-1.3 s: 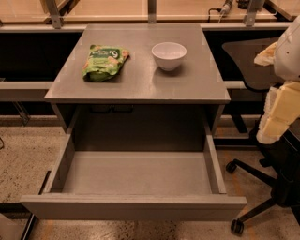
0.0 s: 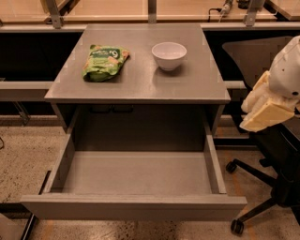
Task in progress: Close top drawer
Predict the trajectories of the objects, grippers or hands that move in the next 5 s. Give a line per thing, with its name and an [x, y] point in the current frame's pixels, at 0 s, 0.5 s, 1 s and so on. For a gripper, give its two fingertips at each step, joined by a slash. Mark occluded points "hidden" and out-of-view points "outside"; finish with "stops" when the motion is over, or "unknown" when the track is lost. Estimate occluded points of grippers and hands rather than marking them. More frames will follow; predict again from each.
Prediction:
grey top drawer: [137, 165] [137, 165] [137, 165] [137, 165] [137, 165] [137, 165] [137, 165] [137, 165] [137, 158] [138, 147] [138, 136]
robot gripper with yellow fingers: [242, 127]/[243, 108] [237, 150]/[236, 141] [234, 159]/[233, 154] [229, 169]/[229, 164] [219, 191]/[219, 186] [208, 210]/[208, 204] [199, 224]/[199, 217] [198, 228]/[198, 222] [194, 224]/[193, 218] [188, 216]/[188, 211] [182, 208]/[182, 203]

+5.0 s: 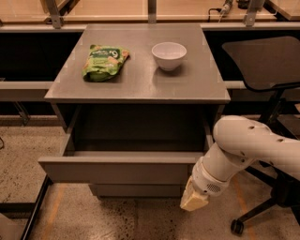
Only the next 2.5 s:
grey top drawer: [138, 136] [139, 128] [139, 120] [139, 114] stops
robot gripper with yellow fingers: [182, 208]/[182, 203] [181, 195]/[181, 190] [180, 182]/[179, 178] [179, 174]/[179, 170] [178, 172]/[178, 167] [183, 152]/[183, 148]

